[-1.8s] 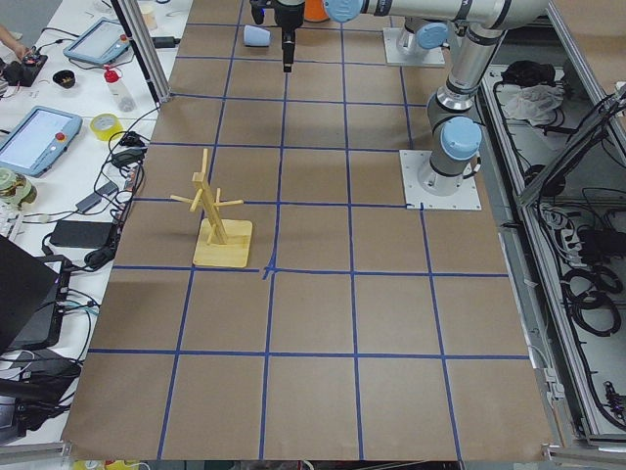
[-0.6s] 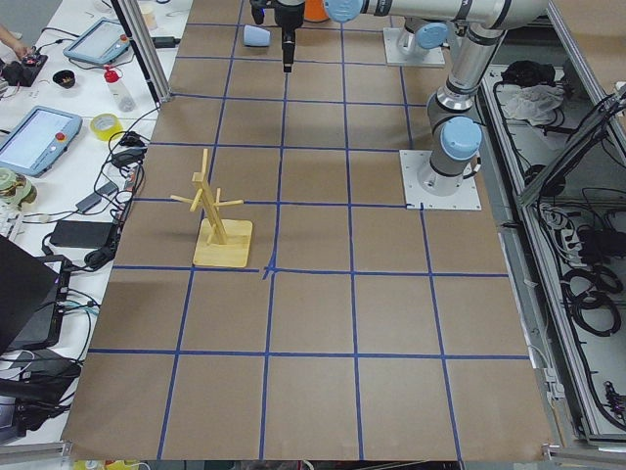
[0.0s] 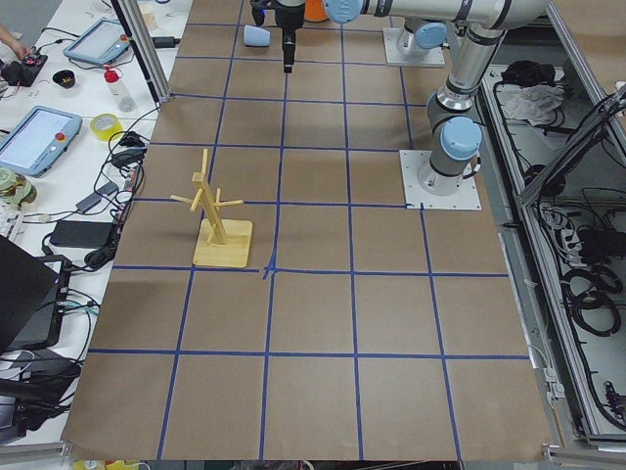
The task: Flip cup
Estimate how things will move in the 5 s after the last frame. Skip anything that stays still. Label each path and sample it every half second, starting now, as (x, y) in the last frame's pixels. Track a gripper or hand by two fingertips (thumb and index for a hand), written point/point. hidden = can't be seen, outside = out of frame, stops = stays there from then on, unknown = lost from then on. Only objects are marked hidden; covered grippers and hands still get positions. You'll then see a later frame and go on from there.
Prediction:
light blue cup: (256, 36) (256, 36) (256, 36) (256, 36) (256, 36) (256, 36) (256, 36) (253, 32) (250, 27) (245, 45) (249, 71)
robot's right gripper: outside outside (279, 0)/outside (266, 7)/outside (262, 25)/(264, 12) (258, 38)/(260, 25) (256, 45)/(258, 32) (254, 48)/(255, 37) (248, 39)/(249, 28) (251, 59)/(243, 48) (259, 85)/(243, 76)

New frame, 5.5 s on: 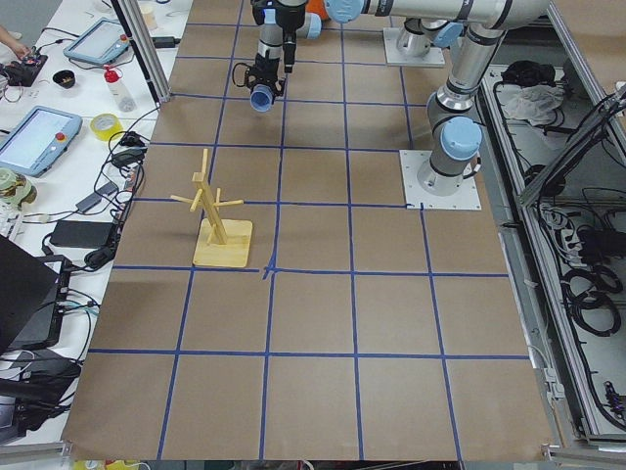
light blue cup: (261, 98) (266, 104) (271, 110) (273, 113) (272, 113) (272, 114) (272, 114) (272, 114) (272, 114) (272, 114) hidden
robot's left gripper: (288, 74)/(287, 53) (288, 74)/(288, 53) (288, 74)/(288, 53) (289, 74)/(288, 53) (289, 74)/(288, 53) (289, 74)/(289, 53) (288, 83)/(288, 61) (273, 98)/(276, 72) (268, 110)/(270, 83) (265, 116)/(266, 91) (268, 121)/(268, 97)
robot's right gripper: (273, 106)/(255, 101) (282, 112)/(263, 110) (284, 115)/(265, 113) (282, 118)/(264, 117) (284, 117)/(261, 114) (282, 106)/(259, 101) (284, 81)/(265, 70) (286, 40)/(276, 27) (297, 14)/outside outside outside

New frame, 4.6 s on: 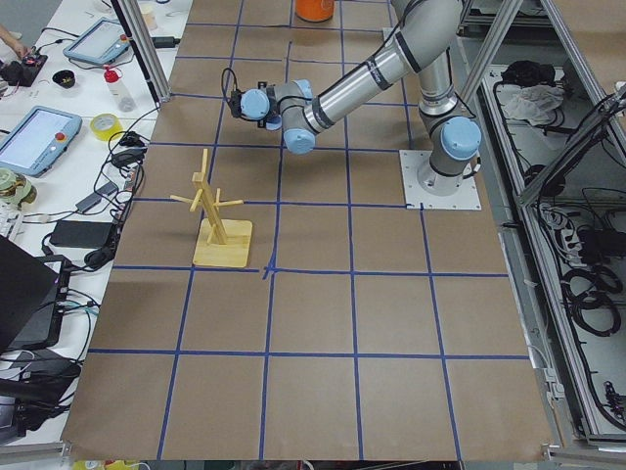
light blue cup: (272, 114) hidden hidden hidden hidden hidden (252, 115) (246, 132) (240, 149) (237, 160) (237, 160)
human hand: (24, 57)/(30, 54) (17, 53)/(17, 55) (12, 51)/(9, 56) outside outside outside outside outside outside (26, 56)/(32, 53) (26, 56)/(32, 53)
robot's left gripper: (265, 118)/(265, 93) (269, 121)/(268, 96) (271, 116)/(270, 93) (270, 105)/(269, 94) (268, 92)/(268, 91) (259, 88)/(258, 87) (250, 112)/(250, 111) (242, 135)/(243, 134) (238, 146)/(238, 146) (239, 150)/(240, 148) (237, 146)/(240, 134)

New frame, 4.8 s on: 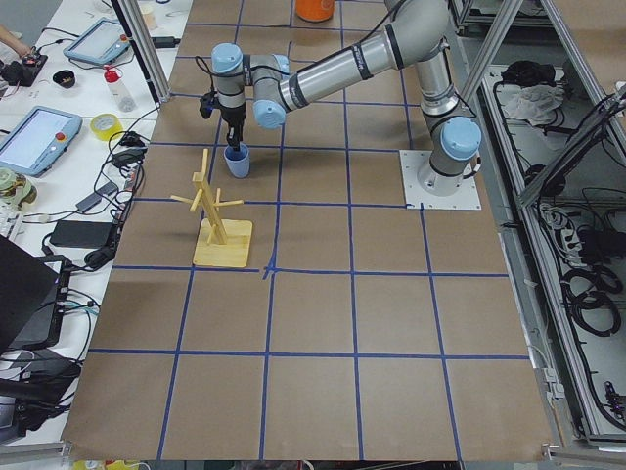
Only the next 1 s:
robot's left gripper: (238, 149)/(239, 142) (247, 124)/(251, 109) (274, 82)/(278, 66)

